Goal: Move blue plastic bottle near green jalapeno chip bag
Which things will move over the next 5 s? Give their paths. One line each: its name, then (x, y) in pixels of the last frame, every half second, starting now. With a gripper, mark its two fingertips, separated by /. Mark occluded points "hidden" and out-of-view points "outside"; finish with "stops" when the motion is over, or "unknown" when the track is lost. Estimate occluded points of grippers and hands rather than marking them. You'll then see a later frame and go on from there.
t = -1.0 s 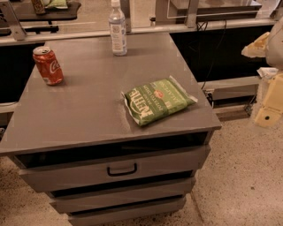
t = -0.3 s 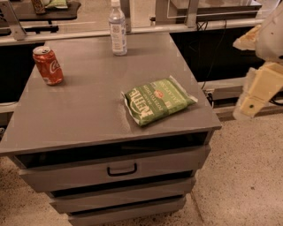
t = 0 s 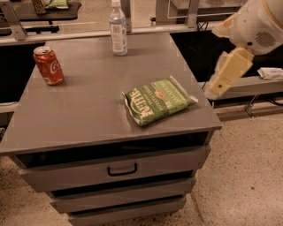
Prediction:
robot gripper: (209, 95)/(213, 31) (180, 71)/(192, 13) (178, 68)/(192, 11) (163, 58)/(186, 8) (141, 45)/(168, 8) (127, 36)/(153, 9) (120, 34)/(144, 11) (112, 32)/(134, 12) (105, 32)/(126, 12) (108, 29)/(122, 14) (111, 25)/(119, 16)

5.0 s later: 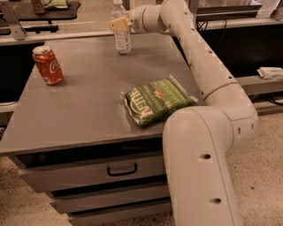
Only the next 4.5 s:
clear plastic water bottle: (121, 27) (131, 20) (145, 19) (148, 39) (145, 50) (143, 55) stops
robot gripper: (111, 25)/(119, 16) (120, 20)/(128, 10) (135, 19)/(142, 10) (136, 40)/(145, 27) (133, 52)/(143, 39) (134, 60)/(144, 43) (138, 68)/(153, 41) (143, 75)/(161, 39) (163, 78)/(181, 38) (187, 75)/(205, 34)

